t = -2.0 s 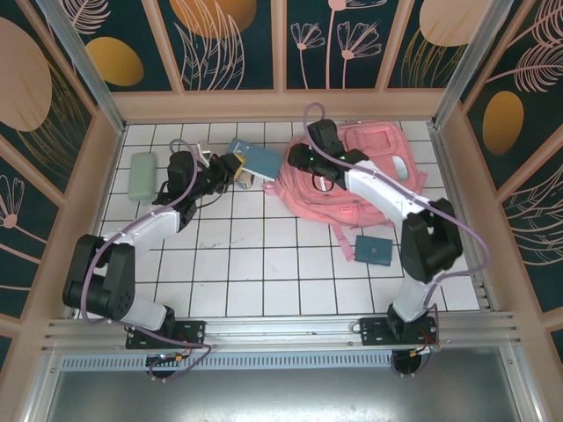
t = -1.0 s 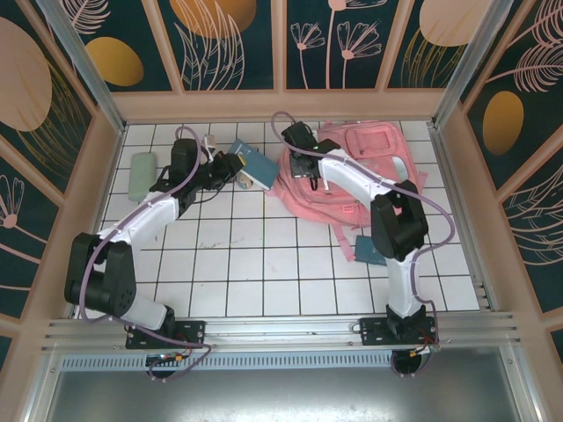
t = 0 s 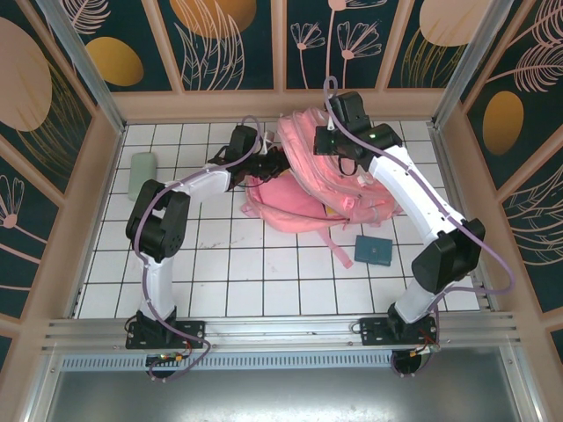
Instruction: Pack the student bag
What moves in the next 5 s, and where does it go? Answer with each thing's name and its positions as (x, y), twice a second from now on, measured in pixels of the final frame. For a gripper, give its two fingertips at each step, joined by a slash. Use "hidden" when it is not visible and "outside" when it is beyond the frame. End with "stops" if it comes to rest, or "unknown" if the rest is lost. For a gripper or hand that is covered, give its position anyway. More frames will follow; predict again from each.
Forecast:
pink backpack: (324, 176) (323, 176) (325, 176) (326, 174) (328, 174) (328, 174) (332, 174) (339, 173) (346, 172) stops
robot's left gripper: (292, 165)/(293, 164) (293, 157)/(295, 155) (315, 170)/(316, 169) (323, 168)/(331, 163) (306, 167)/(322, 162) (307, 173)/(307, 173) (314, 168)/(314, 168) (310, 173)/(317, 171) (283, 173)/(292, 169) (250, 166)/(260, 164) (241, 167)/(251, 166)
robot's right gripper: (323, 139)/(323, 139) (322, 141)/(322, 141) (322, 140)/(323, 140) (324, 139)/(324, 139) (329, 140)/(330, 140) (328, 141)/(329, 141) (327, 142)/(328, 142) (331, 144)/(331, 144) (340, 145)/(341, 145) stops

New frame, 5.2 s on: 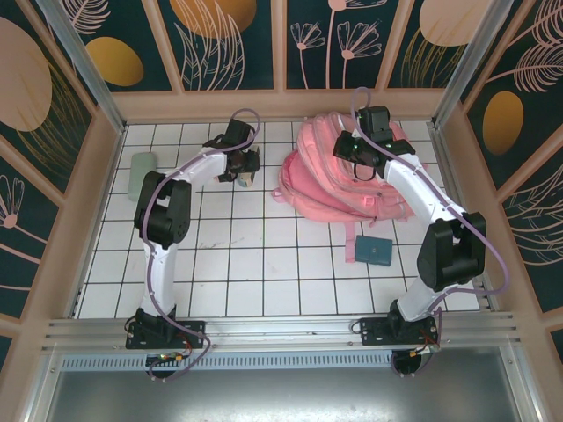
pink backpack: (349, 171) (349, 171) (349, 171) (346, 170) (344, 168) (343, 168) (344, 168) (343, 168) (340, 170) stops
grey calculator: (248, 167) (249, 166) (250, 165) (251, 168) (257, 158) (277, 158) (302, 171) (318, 180) (318, 182) hidden hidden
robot's left gripper: (242, 165)/(252, 164) (245, 162)/(256, 162) (249, 162)/(257, 163) (253, 166)/(253, 166) (254, 155)/(255, 155) (292, 157)/(292, 156) (317, 167)/(318, 166) (314, 170)/(327, 166) (264, 156)/(284, 149) (181, 156)/(206, 142) (134, 178)/(156, 160)
robot's right gripper: (338, 146)/(339, 146) (338, 146)/(339, 146) (337, 147)/(338, 147) (337, 141)/(338, 141) (337, 136)/(337, 137) (335, 132)/(335, 132) (335, 134)/(335, 134) (335, 136)/(335, 136) (333, 139)/(333, 140) (327, 142)/(328, 142) (326, 143)/(326, 143)

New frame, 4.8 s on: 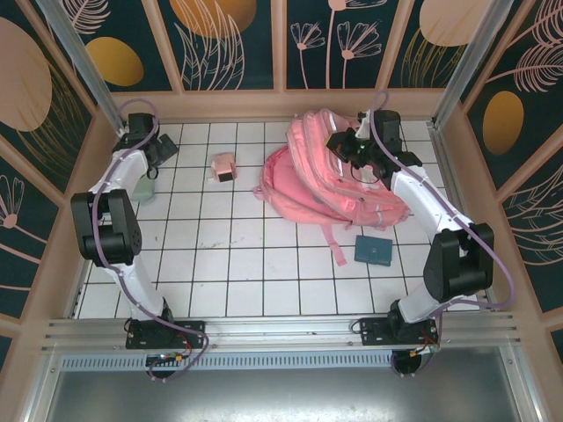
green pencil case: (142, 177) (144, 177) (163, 184) (161, 185) (159, 186) (158, 186) (159, 184) (184, 176) (247, 160) (283, 166) (290, 174)
robot's left gripper: (142, 167)/(166, 150) (137, 184)/(157, 164) (154, 190)/(172, 169) (136, 188)/(160, 171) (140, 191)/(166, 178) (142, 192)/(168, 178) (147, 198)/(166, 189) (170, 187)/(186, 178) (243, 171)/(258, 164) (286, 173)/(300, 166) (289, 183)/(303, 176)
robot's right gripper: (326, 142)/(327, 143) (325, 144)/(325, 145) (320, 147)/(320, 147) (319, 146)/(320, 147) (318, 148)/(319, 148) (316, 149)/(317, 149) (316, 148)/(317, 148) (321, 142)/(321, 143) (326, 137)/(326, 138) stops

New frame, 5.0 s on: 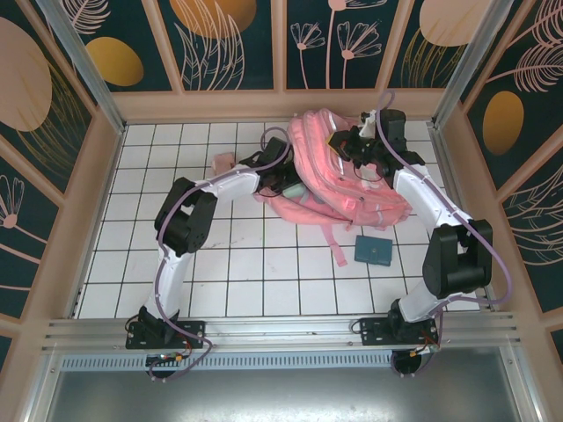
green pencil case: (290, 174) (295, 182) stops
pink pencil sharpener: (224, 167) (224, 167) (224, 167) (224, 167) (224, 167) (224, 167) (225, 167) (225, 167) (250, 158) (282, 148) hidden
robot's left gripper: (289, 183)/(303, 176) (288, 193)/(304, 187) (284, 197)/(311, 188) (259, 177)/(286, 168) (212, 171)/(235, 164) (213, 171)/(236, 164) (214, 176)/(234, 172) (214, 174)/(231, 172) (230, 156)/(248, 157) (274, 155)/(290, 161) (295, 146)/(309, 152)

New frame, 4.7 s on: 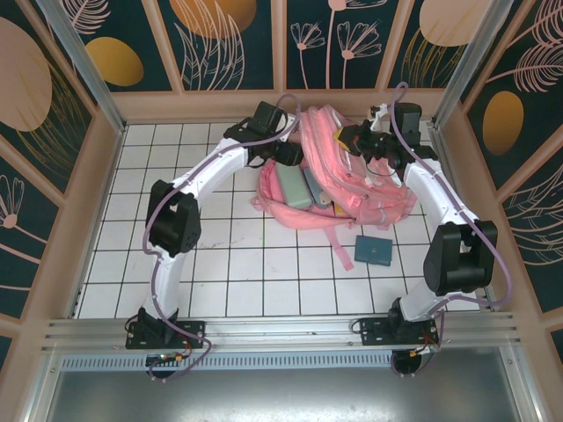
small dark blue wallet: (373, 251) (373, 251) (373, 251) (373, 251) (373, 251) (373, 251) (373, 251) (372, 251) (366, 251) (354, 253) (343, 253)
robot's left gripper: (283, 148)/(298, 155) (299, 150)/(313, 156) (302, 149)/(319, 155) (296, 146)/(320, 153) (263, 155)/(291, 161) (241, 176)/(270, 176) (251, 195)/(277, 189) (293, 231)/(315, 225) (322, 248)/(338, 244) (326, 252)/(340, 248) (325, 254)/(338, 251)
robot's right gripper: (335, 136)/(335, 136) (336, 136)/(336, 136) (335, 136)/(335, 136) (335, 136)/(335, 136) (336, 138)/(337, 140) (351, 154)/(362, 164) (371, 210)/(384, 223) (380, 234)/(393, 248) (369, 239)/(380, 249) (354, 246)/(364, 256) (352, 247)/(360, 256)

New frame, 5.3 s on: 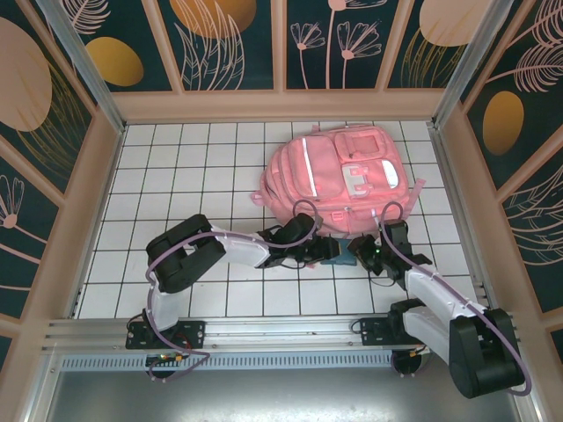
small dark blue wallet: (340, 251) (339, 247) (317, 215) (282, 205) (247, 195) (268, 191) (288, 187) (305, 185) (305, 189) (304, 188) hidden
robot's left gripper: (329, 254)/(339, 251) (334, 250)/(334, 250) (312, 221)/(313, 221) (254, 203)/(254, 202) (243, 200)/(244, 200) (252, 193)/(253, 193) (282, 174)/(282, 174) (304, 188)/(314, 183) (288, 181)/(308, 176) (250, 171)/(275, 161) (249, 148)/(273, 139)
robot's right gripper: (350, 247)/(355, 253) (348, 245)/(354, 251) (345, 203)/(357, 210) (302, 179)/(316, 180) (296, 175)/(300, 175) (307, 158)/(307, 158) (319, 152)/(320, 152) (325, 148)/(326, 149) (325, 149)/(325, 149) (322, 155)/(323, 155) (313, 174)/(325, 177)

